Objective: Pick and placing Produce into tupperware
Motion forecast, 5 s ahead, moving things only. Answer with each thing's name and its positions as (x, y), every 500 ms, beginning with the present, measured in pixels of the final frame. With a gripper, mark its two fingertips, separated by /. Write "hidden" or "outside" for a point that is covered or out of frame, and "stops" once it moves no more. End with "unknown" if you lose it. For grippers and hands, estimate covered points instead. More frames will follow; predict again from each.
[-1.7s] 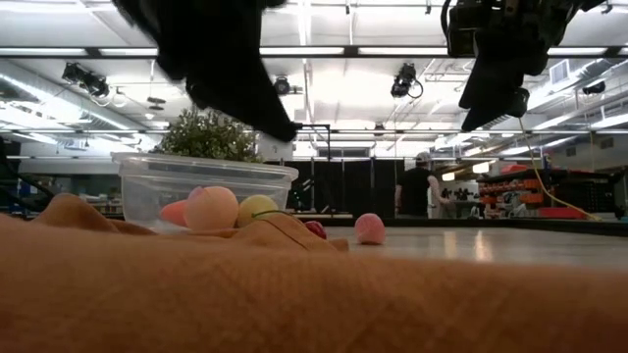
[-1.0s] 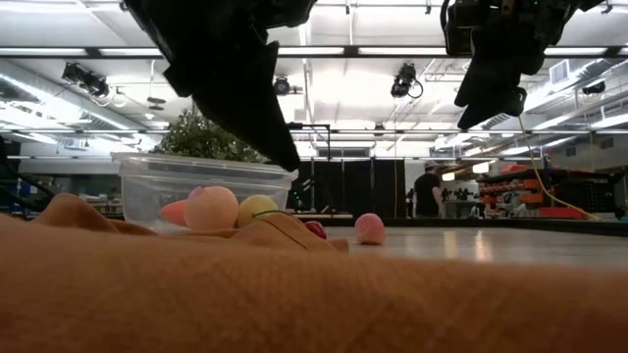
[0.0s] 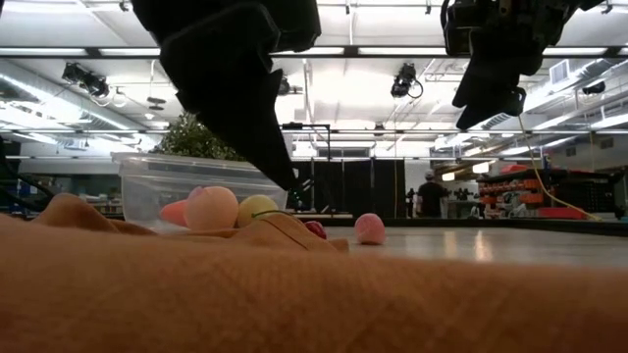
dark red cherry: (313, 231) (313, 231) (313, 231) (313, 231) (313, 231) (315, 231) (312, 219) (292, 160) (272, 101) (226, 116) (209, 139)
robot's left gripper: (287, 184)/(293, 188) (276, 190)/(281, 195) (278, 189)/(284, 193) (287, 198)/(292, 203) (287, 210)/(292, 216) (285, 214)/(288, 217) (286, 215)/(286, 215) (302, 145)/(302, 145) (264, 76)/(265, 75) (214, 101)/(214, 101) (199, 118)/(199, 118)

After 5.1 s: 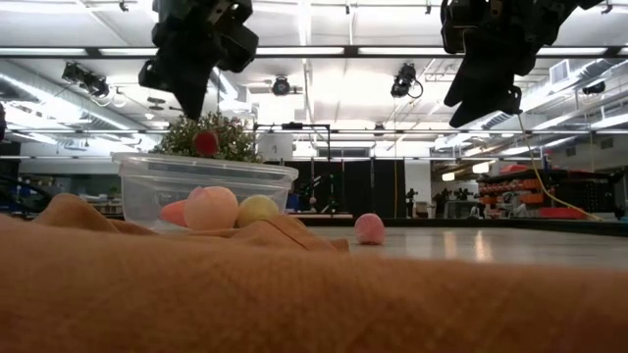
dark red cherry: (205, 143) (192, 170) (179, 197) (171, 214) (172, 218) stops
robot's left gripper: (196, 118)/(196, 118) (172, 167)/(172, 167) (178, 180)/(178, 180) (182, 187)/(183, 187) (185, 180)/(190, 177) (277, 103)/(284, 94) (359, 100)/(360, 97) (392, 140)/(393, 138) (382, 177)/(386, 173) (361, 201)/(372, 190) (363, 215)/(371, 208)
robot's right gripper: (446, 108)/(450, 125) (444, 107)/(449, 123) (444, 107)/(449, 123) (443, 105)/(447, 122) (442, 105)/(447, 122) (447, 105)/(451, 122) (481, 57)/(485, 78) stops

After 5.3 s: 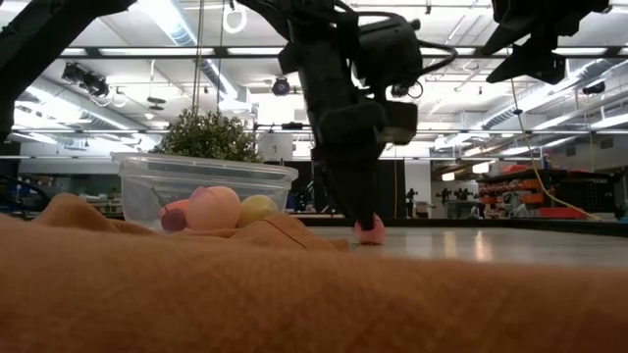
small pink fruit: (369, 228) (370, 229) (372, 229) (364, 229) (375, 139) (357, 94) (323, 94) (309, 71) (247, 113) (216, 162) (186, 194)
robot's left gripper: (362, 231)/(369, 228) (370, 228)/(379, 225) (372, 228)/(377, 226) (365, 226)/(368, 224) (379, 141)/(382, 135) (357, 95)/(357, 89) (323, 105)/(324, 97) (316, 66)/(318, 58) (262, 102)/(264, 94) (222, 167)/(222, 162) (189, 197)/(189, 195)

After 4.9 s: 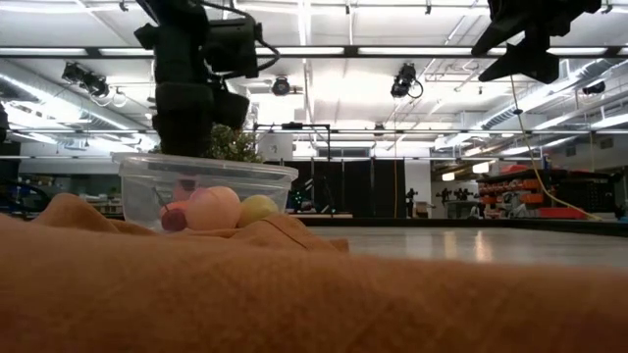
small pink fruit: (186, 191) (184, 204) (184, 206) hidden hidden hidden hidden hidden hidden hidden hidden
robot's left gripper: (192, 192)/(193, 189) (190, 207)/(192, 205) (186, 208)/(192, 203) (210, 152)/(220, 144) (159, 119)/(173, 120) (160, 121)/(178, 120) (195, 133)/(220, 131) (190, 162)/(228, 163) (189, 180)/(231, 184) (190, 187)/(232, 189) (188, 195)/(230, 198)
robot's right gripper: (473, 58)/(479, 78) (473, 58)/(479, 78) (473, 58)/(479, 78) (473, 58)/(479, 78) (473, 58)/(479, 78) (473, 58)/(479, 78) (473, 58)/(478, 78) (473, 56)/(478, 77) (478, 49)/(483, 73) (486, 44)/(486, 69) (487, 43)/(487, 68)

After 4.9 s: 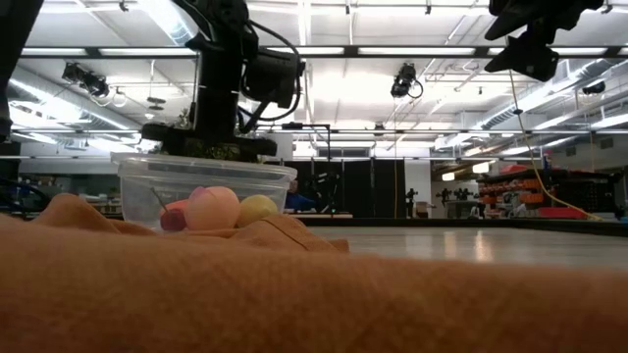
robot's left gripper: (188, 192)/(230, 196) (173, 217)/(218, 221) (182, 217)/(225, 219) (189, 216)/(227, 217) (192, 216)/(229, 217) (190, 223)/(227, 225) (195, 224)/(222, 225) (201, 224)/(217, 224) (217, 209)/(232, 210) (241, 157)/(255, 158) (257, 131)/(274, 130)

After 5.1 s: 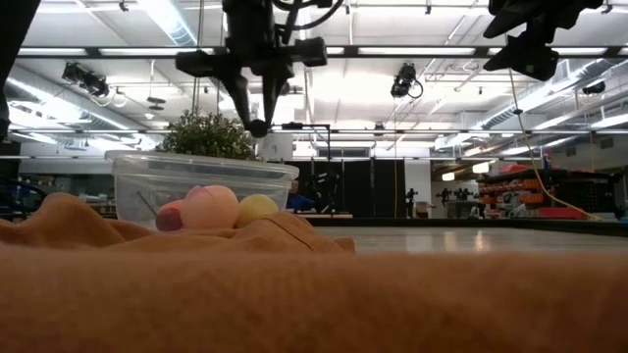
small dark round fruit: (258, 128) (220, 146) (211, 176) (216, 180) (227, 184) hidden hidden hidden hidden hidden hidden
robot's left gripper: (249, 130)/(268, 128) (211, 144)/(230, 145) (200, 185)/(220, 187) (204, 186)/(224, 189) (217, 193)/(236, 194) (223, 197)/(244, 197) (234, 197)/(260, 196) (265, 152)/(287, 146) outside outside outside

